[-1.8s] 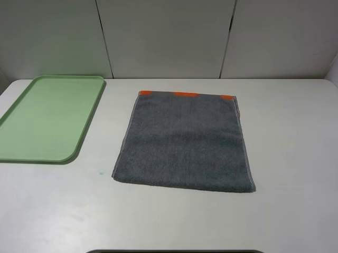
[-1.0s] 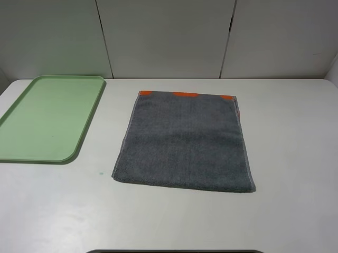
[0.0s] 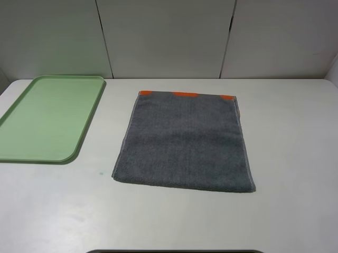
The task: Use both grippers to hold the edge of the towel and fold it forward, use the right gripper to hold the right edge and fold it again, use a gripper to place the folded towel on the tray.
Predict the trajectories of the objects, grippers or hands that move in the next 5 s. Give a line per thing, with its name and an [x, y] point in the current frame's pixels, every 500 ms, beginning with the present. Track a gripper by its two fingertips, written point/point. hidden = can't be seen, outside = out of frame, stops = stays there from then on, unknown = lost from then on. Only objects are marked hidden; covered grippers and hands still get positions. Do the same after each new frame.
left gripper: outside outside outside outside outside [49, 151]/[36, 95] [72, 155]/[65, 106] [95, 160]/[94, 116] [107, 171]/[112, 129] [117, 184]/[126, 142] [119, 189]/[129, 153]
right gripper: outside outside outside outside outside [311, 150]/[325, 88] [285, 154]/[296, 104] [259, 158]/[268, 121] [253, 169]/[260, 134] [251, 183]/[258, 148] [249, 184]/[257, 149]

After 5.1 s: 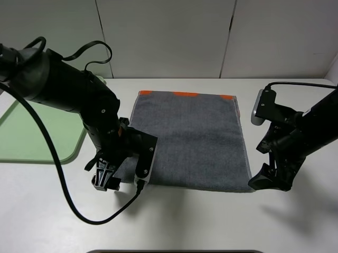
left gripper: [119, 190]/[129, 155] [120, 190]/[132, 157] [120, 190]/[132, 157] [121, 189]/[132, 157] [121, 189]/[133, 157] [124, 178]/[129, 164] [126, 171]/[127, 168] [126, 171]/[127, 168] [124, 163]/[125, 160] [116, 148]/[117, 144] [104, 134]/[105, 129]
right gripper: [249, 184]/[257, 149] [247, 184]/[256, 148] [239, 190]/[246, 154] [231, 196]/[236, 160] [223, 202]/[226, 166] [224, 196]/[226, 170] [224, 189]/[226, 175] [227, 182]/[228, 177] [229, 178]/[231, 174] [231, 169]/[232, 165] [237, 157]/[239, 153]

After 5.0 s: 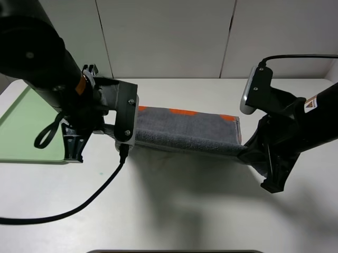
gray towel with orange pattern: [181, 134] [185, 145] [185, 149] [178, 149] [176, 149] [175, 148] stops
left gripper: [103, 132]/[104, 128] [100, 138]/[101, 133] [103, 141]/[104, 136] [106, 132]/[107, 128] [110, 129]/[111, 125] [113, 127]/[114, 124] [116, 129]/[118, 121] [116, 138]/[122, 113] [116, 142]/[124, 109] [115, 141]/[118, 109] [111, 139]/[105, 107]
right gripper: [238, 157]/[239, 152] [253, 159]/[255, 154] [252, 155]/[254, 150] [235, 140]/[237, 136] [227, 134]/[229, 130] [224, 131]/[225, 127] [220, 131]/[223, 124] [218, 140]/[227, 118] [217, 145]/[229, 115] [215, 143]/[234, 120] [213, 139]/[245, 129]

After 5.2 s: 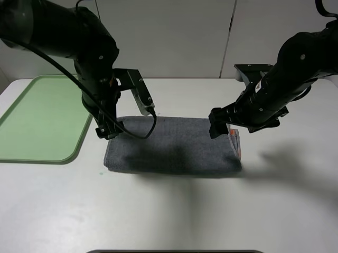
gray towel with orange pattern: [174, 146] [174, 146] [174, 146] [174, 146] [174, 146] [174, 146] [175, 146] [177, 145] [188, 149] [206, 145] [227, 134]
left gripper: [110, 139]/[99, 107] [99, 121]/[65, 90] [105, 91]/[54, 60] [90, 112]/[33, 82] [74, 101]/[10, 74] [71, 99]/[6, 73] stops
right gripper: [212, 138]/[250, 132] [212, 138]/[250, 132] [212, 138]/[250, 132] [211, 135]/[249, 130] [211, 145]/[245, 138] [212, 153]/[241, 147] [214, 158]/[236, 153] [220, 156]/[228, 154] [232, 159]/[237, 158] [247, 144]/[252, 142] [264, 119]/[268, 116]

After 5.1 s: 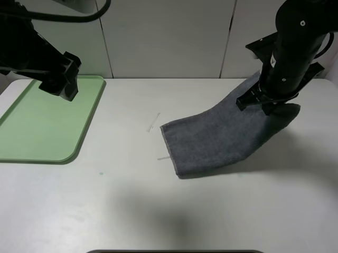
gray towel with orange pattern: [230, 132] [227, 129] [212, 132] [206, 132] [203, 141] [202, 143] stops
right gripper: [266, 114]/[271, 112] [255, 111]/[259, 109] [223, 118]/[228, 116] [214, 120]/[220, 117] [194, 121]/[226, 114] [188, 120]/[229, 112] [201, 113]/[245, 102] [240, 125]/[287, 112] outside outside outside

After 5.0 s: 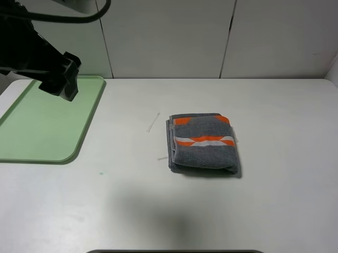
left gripper: [71, 101]/[6, 74] [71, 102]/[7, 75] [92, 103]/[29, 84] [124, 108]/[65, 98] [162, 115]/[113, 117] [182, 121]/[142, 131] [188, 129]/[152, 141] [193, 128]/[158, 139] [199, 128]/[165, 136] [194, 131]/[174, 137] [188, 135]/[183, 139]

